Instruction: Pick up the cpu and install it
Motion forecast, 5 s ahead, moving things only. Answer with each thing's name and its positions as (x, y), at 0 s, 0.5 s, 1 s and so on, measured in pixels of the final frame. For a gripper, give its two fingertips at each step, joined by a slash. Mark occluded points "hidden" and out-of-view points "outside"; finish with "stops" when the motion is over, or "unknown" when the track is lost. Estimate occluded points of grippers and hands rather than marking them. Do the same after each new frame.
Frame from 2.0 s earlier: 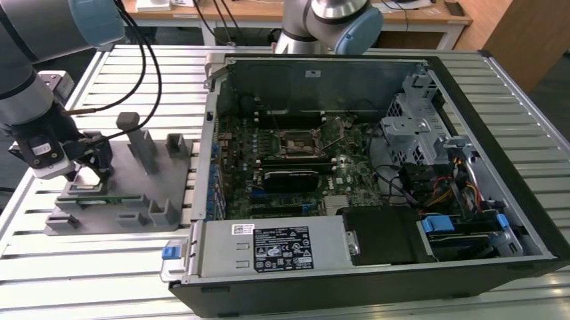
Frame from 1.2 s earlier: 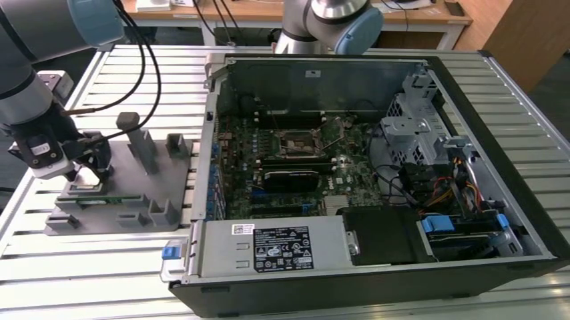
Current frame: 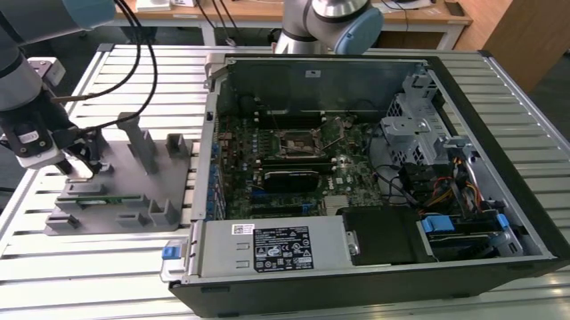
square silver CPU: (81, 172) (76, 165) (69, 157) (61, 147) (52, 137) (44, 128) (38, 121) (32, 114) (26, 108) (21, 102) (17, 97)
gripper: (98, 173)/(73, 173) (93, 166)/(67, 166) (87, 158)/(60, 158) (80, 149)/(52, 149) (73, 139)/(44, 140) (67, 131)/(37, 131) (62, 124)/(31, 124) (56, 117)/(25, 117) (52, 111)/(20, 111) (47, 105)/(14, 105) (41, 96)/(6, 96)

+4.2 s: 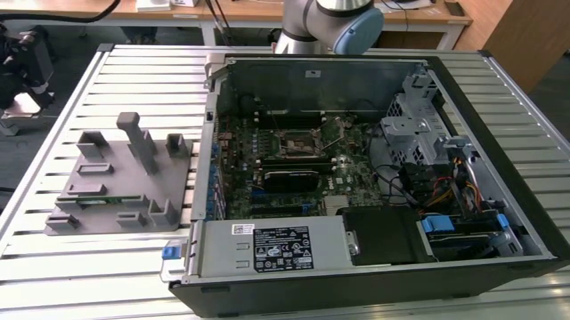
square silver CPU: (23, 105) (19, 100) (16, 96) (12, 91) (11, 87) (23, 87) (38, 87) (53, 87) (69, 87) (81, 87) (92, 87)
gripper: (50, 108)/(17, 109) (45, 102)/(11, 102) (39, 93)/(4, 93) (37, 91)/(2, 91) (40, 91)/(5, 91) (49, 91)/(15, 91) (65, 91)/(31, 91) (81, 91)/(47, 91) (95, 91)/(62, 91) (109, 92)/(76, 91) (119, 92)/(85, 91)

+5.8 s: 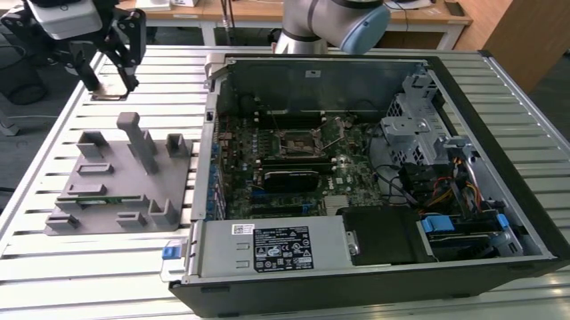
square silver CPU: (110, 87) (120, 87) (130, 87) (141, 87) (152, 87) (163, 87) (174, 87) (185, 86) (198, 85) (212, 85) (227, 84)
gripper: (134, 92)/(101, 91) (144, 92)/(111, 91) (153, 92)/(120, 91) (163, 92)/(131, 91) (174, 92)/(141, 91) (184, 91)/(152, 91) (194, 91)/(162, 91) (205, 91)/(173, 91) (217, 91)/(186, 90) (230, 90)/(199, 89) (245, 90)/(214, 89)

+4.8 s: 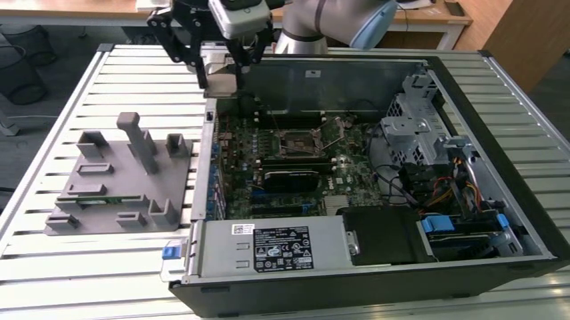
square silver CPU: (221, 84) (235, 84) (249, 83) (262, 82) (275, 81) (289, 79) (302, 78) stops
gripper: (239, 90)/(208, 89) (253, 89)/(223, 89) (267, 88)/(237, 87) (278, 86)/(249, 85) (290, 85)/(261, 84) (303, 84)/(274, 83) (316, 83)/(287, 82) (320, 83)/(291, 82) stops

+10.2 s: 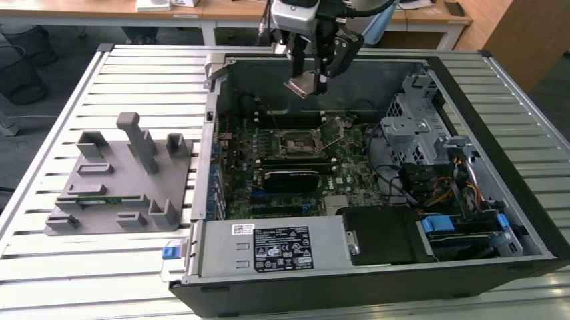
gripper: (318, 96)/(298, 82) (317, 97)/(299, 82) (316, 97)/(300, 82) (315, 98)/(300, 82) (314, 100)/(301, 83) (313, 102)/(302, 85) (311, 103)/(303, 86) (310, 103)/(302, 86) stops

